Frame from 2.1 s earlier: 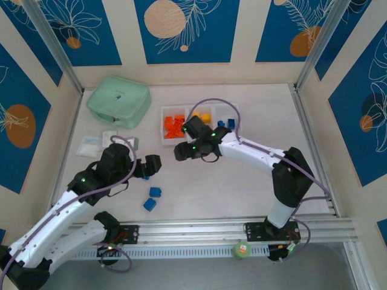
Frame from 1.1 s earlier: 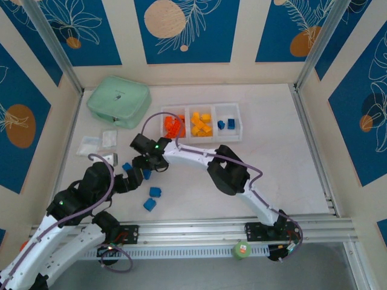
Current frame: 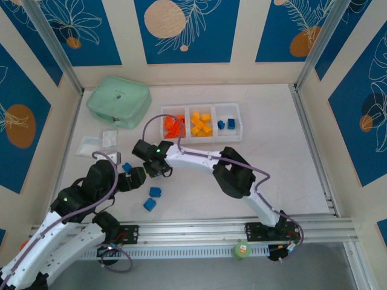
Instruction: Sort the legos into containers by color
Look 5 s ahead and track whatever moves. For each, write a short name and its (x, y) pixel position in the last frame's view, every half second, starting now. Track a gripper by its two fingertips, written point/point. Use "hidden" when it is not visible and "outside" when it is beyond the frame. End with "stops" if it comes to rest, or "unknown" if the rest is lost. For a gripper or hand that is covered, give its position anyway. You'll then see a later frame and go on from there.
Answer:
robot's left gripper: (121, 176)/(142, 171) (139, 167)/(159, 164) (154, 158)/(173, 155) (155, 157)/(174, 154) (151, 157)/(170, 155) (131, 165)/(152, 162) (111, 173)/(133, 169) (103, 176)/(126, 170) (103, 175)/(126, 170) (103, 175)/(126, 169) (121, 166)/(142, 161)
robot's right gripper: (155, 170)/(161, 167) (191, 139)/(198, 138) (223, 125)/(230, 126) (223, 125)/(233, 127) (215, 118)/(227, 119) (168, 152)/(182, 147) (132, 168)/(146, 160) (124, 170)/(138, 161) (128, 170)/(137, 163) (132, 168)/(136, 164) (157, 150)/(162, 147)

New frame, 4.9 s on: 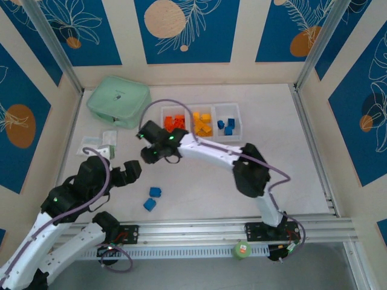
blue lego brick: (155, 192) (155, 192) (155, 192) (155, 192) (155, 192) (155, 192) (155, 192) (157, 192) (161, 191) (164, 190) hidden
robot's left gripper: (115, 168)/(137, 163) (145, 156)/(164, 153) (154, 152)/(173, 148) (154, 151)/(173, 148) (151, 150)/(170, 147) (137, 162)/(156, 159) (124, 172)/(144, 168) (118, 177)/(138, 171) (118, 177)/(138, 171) (121, 176)/(141, 170) (143, 164)/(162, 160)
robot's right gripper: (148, 156)/(153, 152) (209, 127)/(216, 127) (223, 116)/(229, 117) (222, 115)/(231, 115) (218, 116)/(228, 116) (187, 154)/(200, 150) (158, 184)/(173, 176) (147, 190)/(163, 180) (158, 190)/(170, 184) (164, 185)/(172, 181) (215, 125)/(224, 125)

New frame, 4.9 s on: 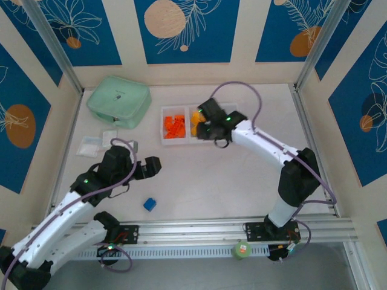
blue lego brick: (150, 204) (150, 204) (150, 204) (150, 204) (150, 204) (150, 204) (153, 203) (157, 197) (201, 138) (229, 120) (232, 118)
robot's left gripper: (138, 166)/(158, 162) (153, 154)/(172, 151) (151, 152)/(170, 149) (133, 163)/(153, 159) (114, 180)/(135, 174) (107, 185)/(129, 177) (104, 186)/(126, 179) (111, 181)/(132, 174) (128, 166)/(149, 161) (143, 155)/(162, 150) (113, 143)/(134, 136)
robot's right gripper: (201, 134)/(210, 133) (223, 110)/(232, 111) (218, 110)/(231, 111) (175, 158)/(190, 153) (150, 199)/(165, 189) (144, 206)/(156, 196) (146, 205)/(155, 197) (153, 195)/(159, 190) (196, 136)/(204, 135) (224, 113)/(235, 115) (253, 115)/(274, 120)

